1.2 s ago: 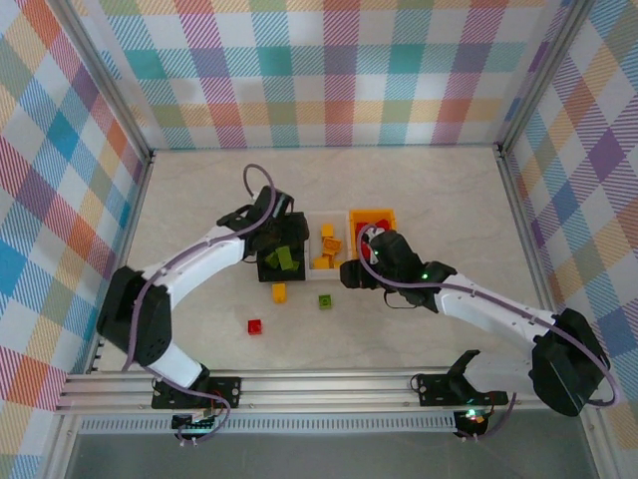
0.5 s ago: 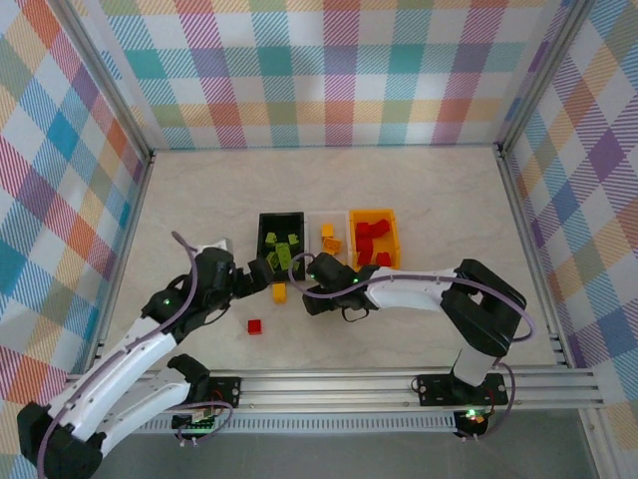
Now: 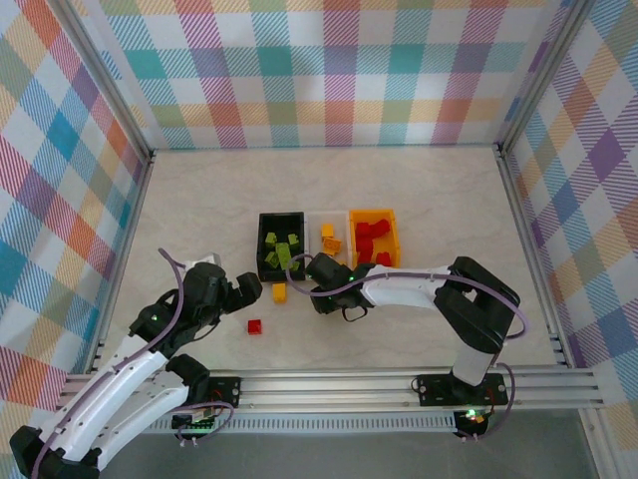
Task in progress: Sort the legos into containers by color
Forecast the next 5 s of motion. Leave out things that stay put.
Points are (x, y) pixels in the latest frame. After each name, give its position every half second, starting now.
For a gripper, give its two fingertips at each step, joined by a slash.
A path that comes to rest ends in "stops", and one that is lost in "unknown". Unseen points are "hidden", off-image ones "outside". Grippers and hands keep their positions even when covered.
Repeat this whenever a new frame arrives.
yellow lego brick: (279, 292) (279, 292) (279, 292) (279, 292) hidden hidden hidden (334, 249) stops
robot's left gripper: (221, 295)/(254, 282) (221, 298)/(254, 285) (226, 302)/(259, 290) (252, 303)/(282, 299) (266, 297)/(289, 297) (277, 293)/(288, 293) (324, 249)/(335, 249) (322, 238)/(345, 237) (264, 238)/(298, 229) (199, 266)/(228, 244) (205, 267)/(232, 245)
robot's right gripper: (319, 301)/(329, 296) (271, 243)/(281, 239) (269, 231)/(285, 225) (288, 238)/(311, 231) (319, 252)/(342, 245) (331, 252)/(355, 246) (351, 253)/(375, 249) (351, 256)/(376, 252) (323, 281)/(345, 272) (250, 327)/(267, 308) (247, 336)/(261, 316)

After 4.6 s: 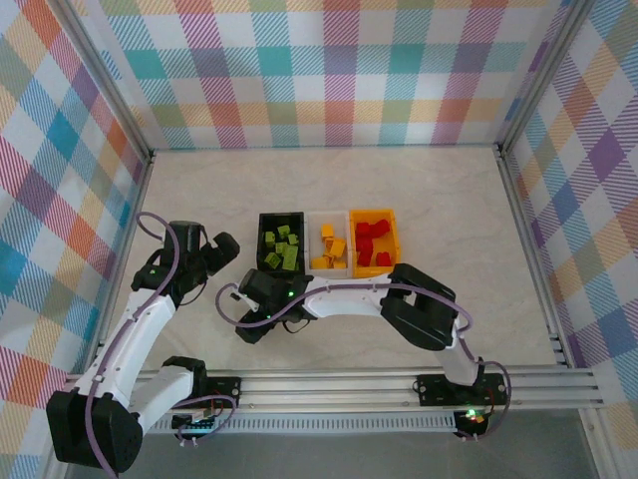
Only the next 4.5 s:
robot's left gripper: (201, 269)/(229, 246) (205, 268)/(233, 245) (211, 266)/(238, 244) (232, 265)/(261, 248) (229, 265)/(258, 247) (210, 245)/(243, 230) (194, 243)/(229, 238) (206, 239)/(240, 238) stops
robot's right gripper: (245, 329)/(262, 310) (249, 334)/(260, 317) (274, 327)/(282, 317) (354, 245)/(366, 243) (367, 238)/(388, 238) (376, 218)/(412, 220) (398, 223)/(434, 228) (434, 224)/(470, 231) (420, 232)/(454, 232) (422, 231)/(455, 232)

